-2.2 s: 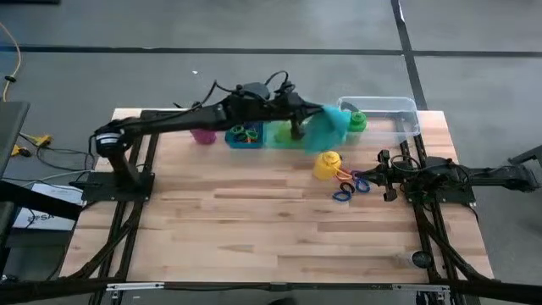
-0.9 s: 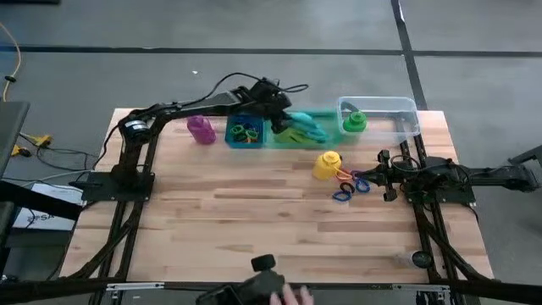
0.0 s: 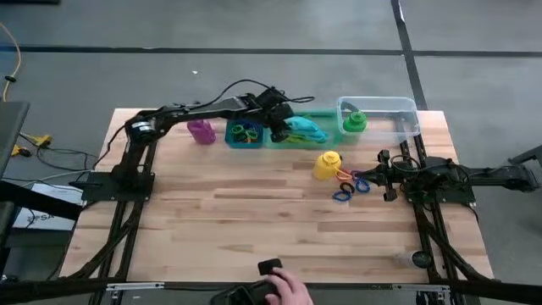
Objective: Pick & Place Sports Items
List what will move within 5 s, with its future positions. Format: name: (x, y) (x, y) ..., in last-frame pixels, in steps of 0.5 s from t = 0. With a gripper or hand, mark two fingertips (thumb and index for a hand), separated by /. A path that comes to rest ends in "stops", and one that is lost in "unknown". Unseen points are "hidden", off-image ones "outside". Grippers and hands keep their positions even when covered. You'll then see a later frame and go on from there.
left gripper: (290, 128)/(290, 124) (292, 130)/(294, 124) (298, 131)/(299, 125) (299, 132)/(300, 124) (299, 138)/(301, 127) (305, 151)/(304, 139) (310, 164)/(308, 151) (277, 152)/(278, 135) (235, 141)/(240, 119) (208, 133)/(216, 117) (207, 134)/(213, 118)
hand on the left: (268, 297)/(267, 277) (272, 292)/(271, 273) (265, 293)/(268, 279) (253, 296)/(265, 289) (251, 303)/(268, 297) outside outside outside outside outside outside

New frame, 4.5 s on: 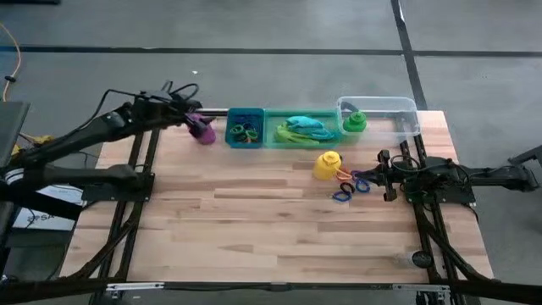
purple bottle: (202, 130) (202, 130) (202, 130) (202, 130) (203, 130) (204, 130) (214, 140) (227, 153) (245, 164) (272, 174) (299, 185)
left gripper: (208, 133)/(216, 117) (207, 134)/(213, 118) (205, 134)/(210, 118) (204, 134)/(209, 119) (203, 133)/(209, 121) (203, 132)/(208, 122) (216, 140)/(219, 130) (232, 151)/(232, 139) (253, 161)/(251, 149) (279, 173)/(279, 161) (305, 185)/(307, 172)

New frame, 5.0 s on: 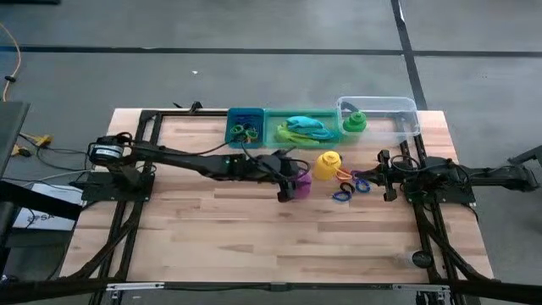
left gripper: (305, 185)/(307, 172) (306, 187)/(306, 170) (307, 189)/(306, 169) (295, 187)/(293, 164) (263, 178)/(260, 155) (225, 174)/(221, 153) (203, 170)/(200, 151) (201, 174)/(198, 153) (201, 175)/(198, 155) stops

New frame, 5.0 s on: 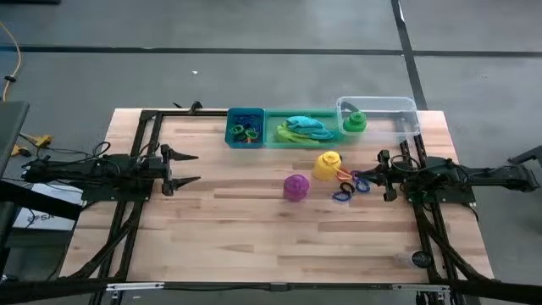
right gripper: (355, 176)/(355, 174) (355, 176)/(355, 174) (354, 175)/(354, 173) (357, 170)/(357, 162) (341, 183)/(340, 165) (321, 196)/(318, 172) (304, 198)/(304, 175) (298, 194)/(299, 172) (291, 191)/(294, 170) (288, 189)/(291, 170) (290, 189)/(292, 175)

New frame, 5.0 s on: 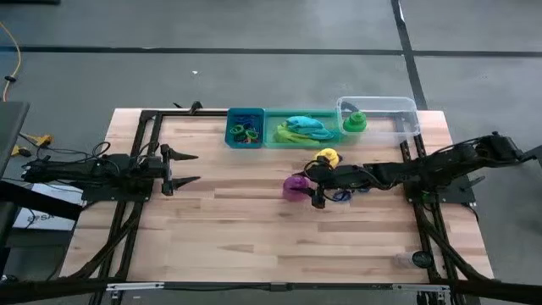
purple bottle: (296, 188) (298, 188) (305, 181) (322, 155) (351, 117) (378, 99) (384, 98) (377, 104) (371, 111) (367, 113) (366, 114)
right gripper: (290, 189)/(292, 175) (297, 186)/(302, 172) (309, 178)/(315, 164) (330, 155)/(337, 141) (356, 122)/(367, 108) (376, 101)/(389, 92) (378, 98)/(391, 91) (369, 104)/(381, 97) (363, 109)/(375, 102) (359, 112)/(371, 105) (358, 113)/(370, 104)
hand on the right: outside outside outside outside outside outside outside (413, 303)/(426, 297) (409, 292)/(433, 299) stops

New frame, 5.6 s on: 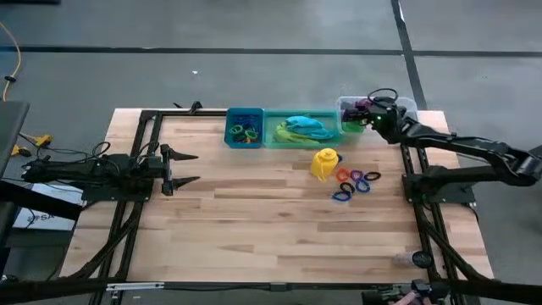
right gripper: (357, 114)/(369, 102) (358, 115)/(372, 101) (359, 115)/(373, 101) (360, 115)/(373, 101) (364, 115)/(378, 101) (368, 115)/(382, 102) (360, 132)/(371, 117) (350, 152)/(357, 136) (348, 173)/(350, 158) (346, 183)/(349, 168) (344, 188)/(346, 173)

